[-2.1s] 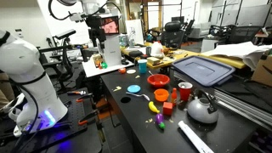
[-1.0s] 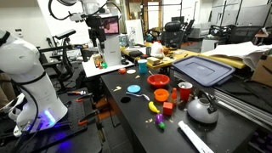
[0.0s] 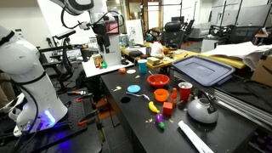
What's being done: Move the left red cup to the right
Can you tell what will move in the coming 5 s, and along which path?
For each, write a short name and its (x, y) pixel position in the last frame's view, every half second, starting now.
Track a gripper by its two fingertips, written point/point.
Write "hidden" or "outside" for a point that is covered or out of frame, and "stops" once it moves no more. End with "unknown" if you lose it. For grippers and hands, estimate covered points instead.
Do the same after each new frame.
gripper: (108, 53)/(103, 51) (112, 56)/(108, 54) (116, 59)/(113, 56) (118, 59)/(115, 57) (118, 61)/(115, 58) (119, 63)/(116, 61) (119, 65)/(116, 63) (120, 66)/(118, 64) (120, 68)/(118, 65) (123, 70)/(122, 66) (123, 72)/(122, 68)

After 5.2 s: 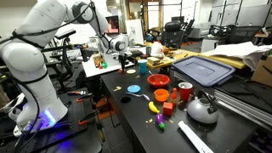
small red cup: (122, 71) (122, 71) (122, 71) (122, 71) (121, 71) (122, 72) (125, 75) (130, 77) (134, 77) (137, 76) (138, 76)
gripper: (123, 72)/(122, 68) (124, 72)/(123, 68) (126, 72)/(125, 69) (124, 74)/(123, 71) (122, 73)/(122, 72) (122, 72)/(122, 71) (125, 74)/(125, 74) (130, 77)/(130, 77) (133, 77)/(133, 77) (135, 77)/(135, 77) (136, 77)/(136, 77)

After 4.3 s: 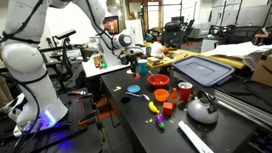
small red cup: (136, 76) (137, 76) (138, 76) (137, 76) (130, 74) (126, 74) (124, 76) (123, 78) (124, 79) (125, 80) (125, 81)
gripper: (135, 77)/(135, 76) (135, 77)/(135, 77) (137, 77)/(137, 77) (135, 76)/(136, 76) (129, 74)/(129, 74) (125, 75)/(125, 74) (123, 77)/(123, 76) (122, 78)/(122, 78) (123, 80)/(123, 79) (124, 82)/(124, 81) (124, 83)/(125, 81)

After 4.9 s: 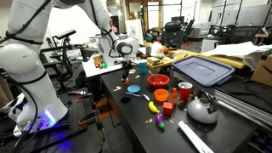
gripper: (124, 83)/(125, 81) (124, 80)/(127, 77) (123, 75)/(126, 71) (125, 71)/(127, 68) (126, 68)/(127, 64) (128, 64)/(127, 61) (130, 61)/(127, 59) (134, 59)/(128, 57) (140, 57)/(133, 55) (142, 51)/(134, 48) (140, 41)/(132, 39)

